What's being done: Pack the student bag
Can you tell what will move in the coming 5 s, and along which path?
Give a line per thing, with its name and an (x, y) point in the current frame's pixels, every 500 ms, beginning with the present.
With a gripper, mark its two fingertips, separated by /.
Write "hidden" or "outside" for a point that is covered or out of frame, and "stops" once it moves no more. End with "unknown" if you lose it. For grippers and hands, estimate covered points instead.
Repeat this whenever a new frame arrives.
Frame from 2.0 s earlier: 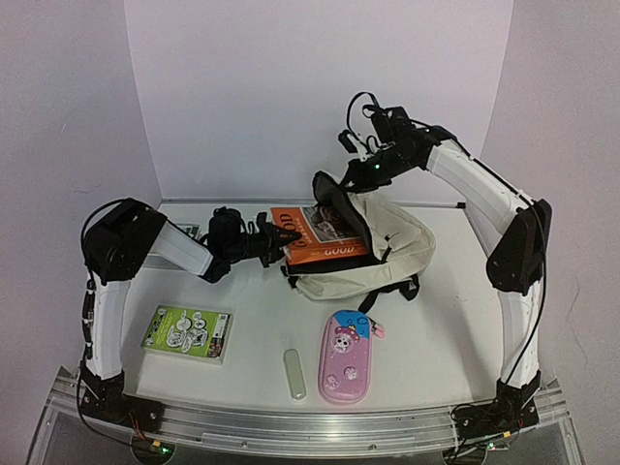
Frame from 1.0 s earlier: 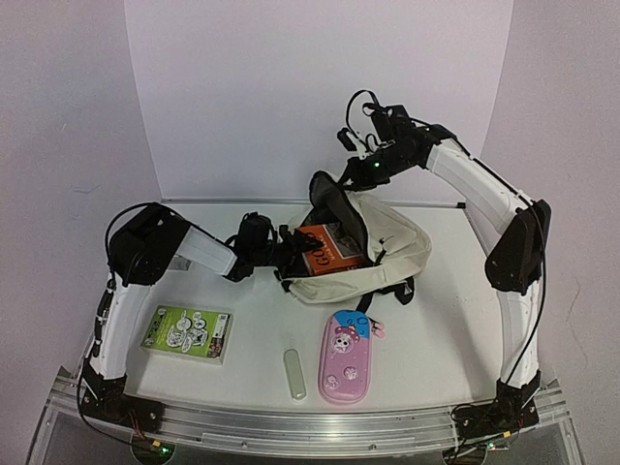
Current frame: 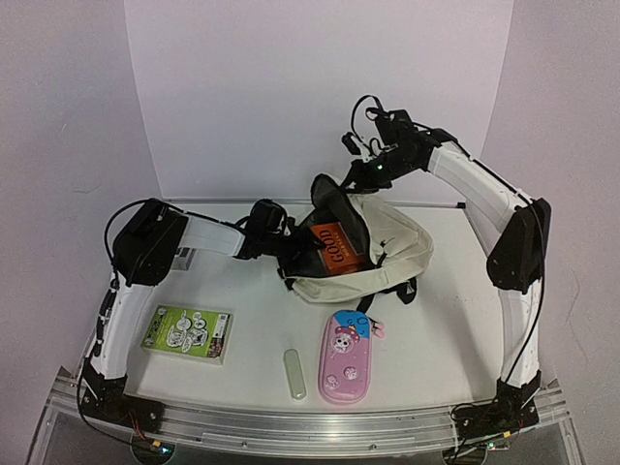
grey ianra book: (161, 246) (161, 246) (161, 246) (164, 246) (168, 246) (173, 246) (191, 248) (219, 251) (233, 253) stops
left gripper: (325, 245)/(314, 260) (296, 207)/(267, 228) (234, 237)/(193, 244) (221, 247)/(181, 248) (220, 252)/(186, 249) (219, 258)/(190, 250) (212, 248)/(185, 247) (201, 228)/(174, 240) (197, 223)/(171, 242) (203, 237)/(180, 254) (207, 247)/(189, 260)
right gripper: (340, 188)/(344, 192) (387, 231)/(391, 233) (378, 235)/(383, 238) (374, 227)/(384, 230) (370, 215)/(387, 218) (367, 202)/(389, 207) (343, 206)/(367, 211) (305, 221)/(329, 226) (277, 235)/(299, 241) (257, 250)/(277, 256) (252, 257)/(268, 264)

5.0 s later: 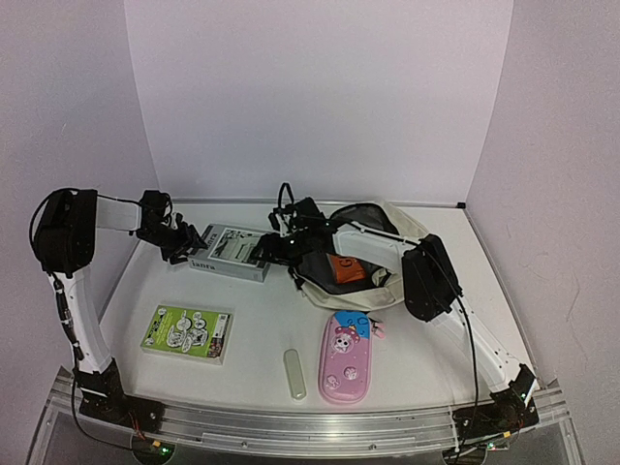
grey ianra book: (233, 253) (237, 243) (257, 235) (276, 252) (276, 252) (276, 249) (276, 240) (275, 231) (290, 200) (298, 185) (298, 191)
left gripper: (207, 247)/(189, 260) (207, 241)/(191, 252) (233, 244)/(217, 256) (254, 252)/(236, 265) (250, 244)/(229, 262) (251, 245)/(231, 262) (253, 239)/(233, 257) (255, 234)/(234, 252) (250, 206)/(237, 229) (247, 190)/(240, 215) (247, 188)/(242, 214)
right gripper: (252, 257)/(268, 264) (262, 245)/(275, 253) (283, 223)/(294, 232) (309, 247)/(323, 254) (302, 250)/(322, 257) (295, 249)/(319, 258) (295, 239)/(317, 250) (295, 229)/(315, 242) (318, 200)/(331, 212) (330, 186)/(340, 198) (330, 190)/(339, 202)

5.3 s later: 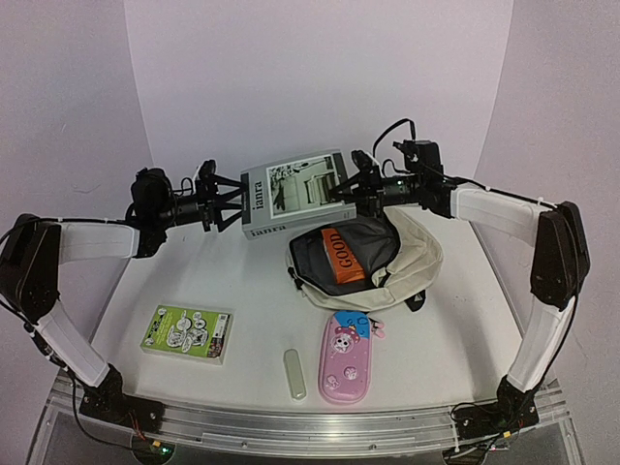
orange book: (362, 250) (362, 250) (362, 250) (362, 250) (362, 250) (362, 250) (362, 250) (362, 252) (348, 251) stops
cream backpack: (364, 257) (364, 257) (364, 257) (364, 257) (364, 257) (364, 257) (365, 258) (365, 260) (353, 260) stops
grey ianra book: (297, 194) (294, 193) (290, 192) (286, 196) (279, 206) (268, 216) (263, 223) (265, 226) (275, 244) (298, 250) (312, 250)
left gripper: (247, 187)/(243, 213) (247, 192)/(242, 216) (247, 196)/(240, 219) (247, 202)/(239, 222) (246, 209)/(238, 226) (239, 218)/(231, 234) (236, 224)/(228, 240) (237, 228)/(230, 243) (248, 244)/(240, 259) (276, 249)/(268, 263) (291, 248)/(282, 264)
right gripper: (329, 193)/(339, 204) (327, 192)/(336, 204) (324, 192)/(334, 204) (326, 192)/(336, 205) (335, 192)/(348, 205) (340, 224)/(353, 234) (340, 246)/(350, 255) (343, 248)/(350, 254) (339, 229)/(344, 233) stops

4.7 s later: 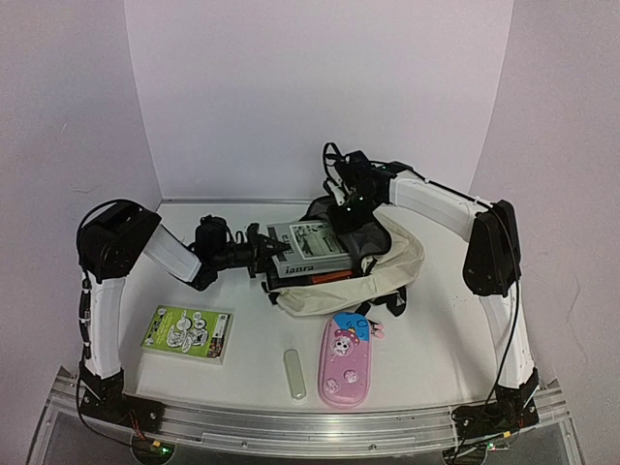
orange book: (344, 253) (344, 253) (345, 253) (349, 252) (369, 241) (382, 237) stops
cream backpack: (349, 261) (349, 261) (350, 261) (353, 258) (372, 247) (384, 242) stops
grey ianra book: (310, 248) (314, 252) (320, 253) (345, 242) (374, 229) (387, 223) stops
green paperback book: (187, 334) (187, 334) (187, 334) (187, 334) (187, 334) (187, 334) (187, 334) (187, 334) (195, 330) (236, 293) (260, 272)
left gripper: (291, 247)/(282, 262) (292, 249)/(282, 266) (293, 254)/(283, 269) (314, 240)/(305, 255) (322, 232)/(307, 251) (271, 238)/(247, 261) (223, 275)/(192, 299) (201, 325)/(164, 351) (215, 334)/(178, 354) (259, 292)/(224, 310) (257, 251)/(226, 269)
right gripper: (336, 230)/(341, 233) (336, 229)/(341, 233) (337, 229)/(342, 233) (340, 228)/(345, 232) (364, 216)/(369, 220) (366, 214)/(374, 217) (347, 215)/(362, 218) (337, 213)/(357, 217) (336, 213)/(357, 217) (328, 230)/(350, 232) (310, 254)/(332, 253)

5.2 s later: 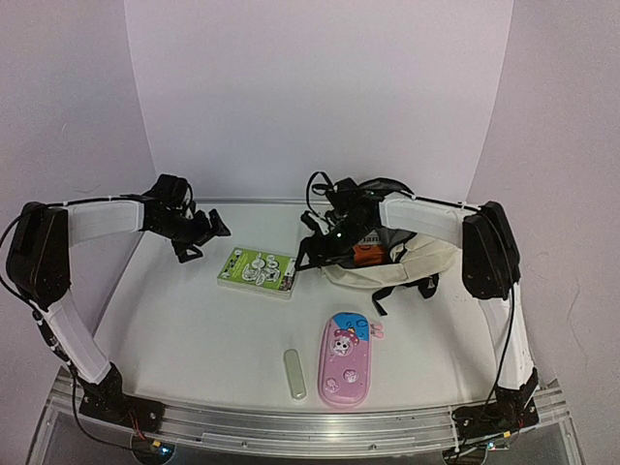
green paperback book: (260, 272) (259, 272) (264, 272) (266, 268) (269, 268) (266, 267) (265, 270) (265, 270) (270, 255) (280, 228) (293, 206)
left gripper: (231, 233)/(202, 255) (239, 257)/(213, 275) (244, 267)/(226, 278) (248, 260)/(236, 270) (247, 261)/(234, 270) (246, 252)/(235, 262) (245, 252)/(235, 261) (244, 251)/(235, 261) (231, 226)/(220, 244) (208, 186)/(194, 219) (212, 198)/(196, 221)
right gripper: (295, 268)/(318, 265) (287, 281)/(301, 279) (290, 281)/(302, 280) (291, 281)/(303, 280) (284, 281)/(299, 283) (264, 275)/(283, 286) (259, 277)/(280, 291) (257, 284)/(279, 300) (273, 262)/(289, 273) (296, 230)/(304, 236) (298, 212)/(301, 216)

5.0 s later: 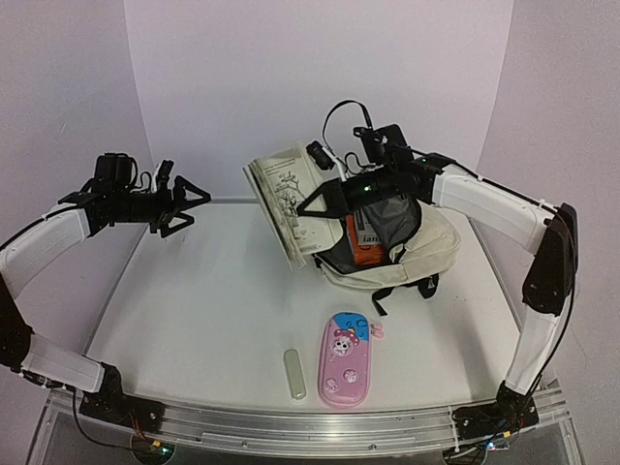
green paperback book: (294, 205) (287, 218) (281, 237) (281, 248) (286, 250) (275, 217) (254, 169) (263, 179) (272, 191) (278, 205) (279, 207)
left gripper: (210, 198)/(194, 221) (233, 209)/(223, 219) (255, 226)/(247, 231) (256, 236)/(251, 237) (264, 236)/(260, 237) (253, 210)/(248, 215) (232, 170)/(228, 180) (242, 170)/(238, 180) (251, 173)/(248, 182) (253, 192)/(249, 198) (252, 200)/(248, 204)
right gripper: (297, 211)/(301, 215) (300, 221)/(304, 228) (298, 232)/(306, 245) (304, 232)/(316, 252) (304, 219)/(317, 238) (325, 179)/(340, 191) (308, 184)/(323, 197) (301, 191)/(312, 199) (297, 200)/(305, 204) (307, 214)/(311, 216) (308, 217)/(313, 219)

